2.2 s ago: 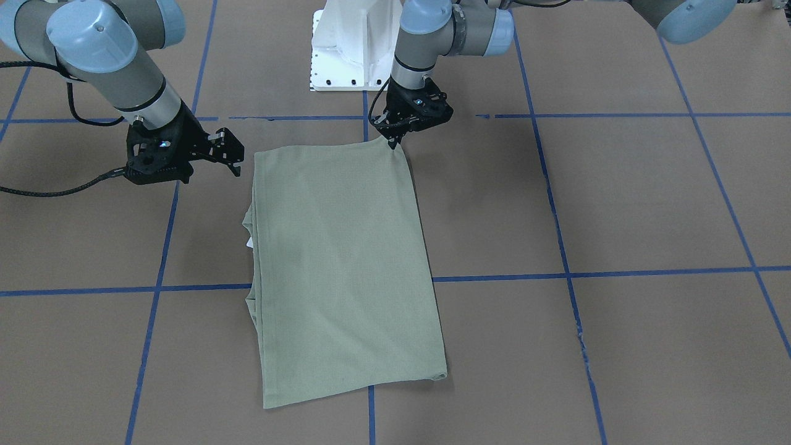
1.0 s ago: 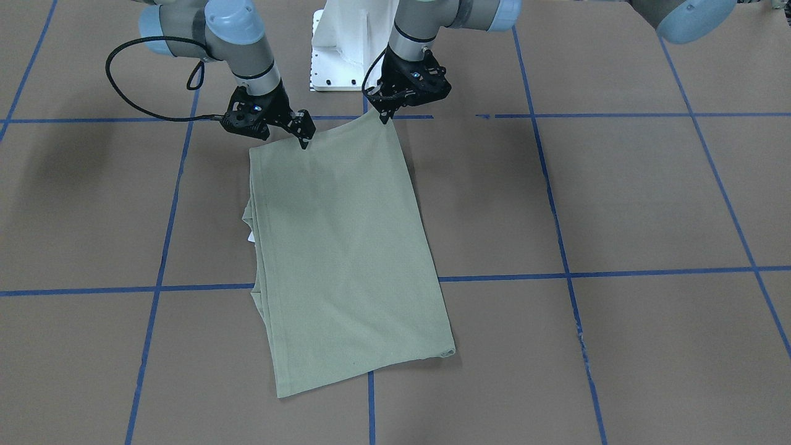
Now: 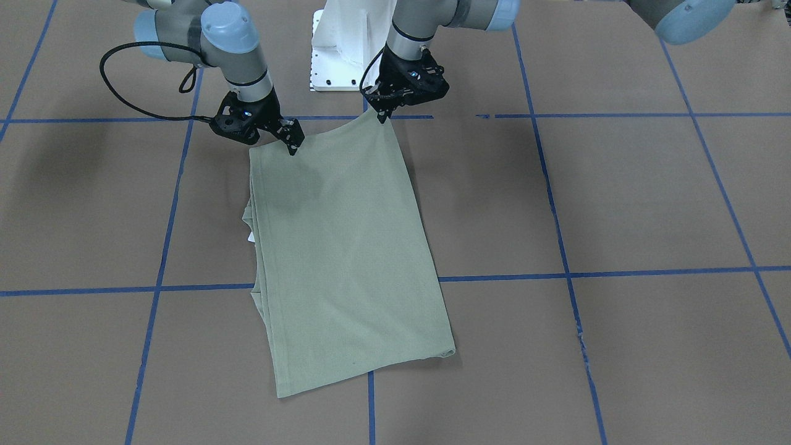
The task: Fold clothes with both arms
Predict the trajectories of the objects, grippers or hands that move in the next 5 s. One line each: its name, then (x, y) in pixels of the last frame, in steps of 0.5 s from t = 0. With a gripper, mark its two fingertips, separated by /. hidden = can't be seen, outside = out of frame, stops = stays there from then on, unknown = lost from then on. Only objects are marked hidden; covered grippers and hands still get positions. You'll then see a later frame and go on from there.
sage green shirt: (346, 258) (346, 258) (346, 258) (347, 246) (346, 209) (345, 202) (344, 198) (344, 198) (345, 210) stops
robot's left gripper: (382, 120)/(381, 121) (382, 120)/(381, 121) (383, 120)/(381, 121) (384, 120)/(383, 120) (390, 92)/(388, 92) (394, 53)/(392, 53) (390, 88)/(388, 88) (400, 150)/(399, 151) (407, 187)/(405, 187) (409, 208)/(407, 209) (466, 268)/(435, 279)
robot's right gripper: (292, 153)/(258, 142) (284, 154)/(267, 148) (285, 149)/(283, 148) (292, 142)/(290, 142) (301, 96)/(300, 96) (309, 51)/(307, 51) (296, 98)/(294, 98) (291, 156)/(290, 155) (296, 195)/(294, 195) (297, 221)/(294, 219) (295, 269)/(269, 254)

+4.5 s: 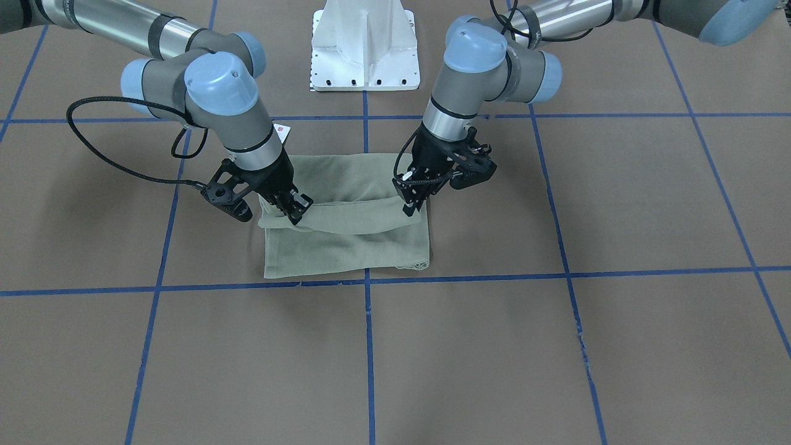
robot's left gripper: (409, 209)/(407, 209) (466, 268)/(435, 279) (539, 292)/(497, 303) (707, 284)/(654, 285) outside outside outside outside outside outside outside
robot's right gripper: (297, 221)/(294, 219) (295, 269)/(269, 254) (232, 298)/(188, 282) (56, 311)/outside outside outside outside outside outside outside outside

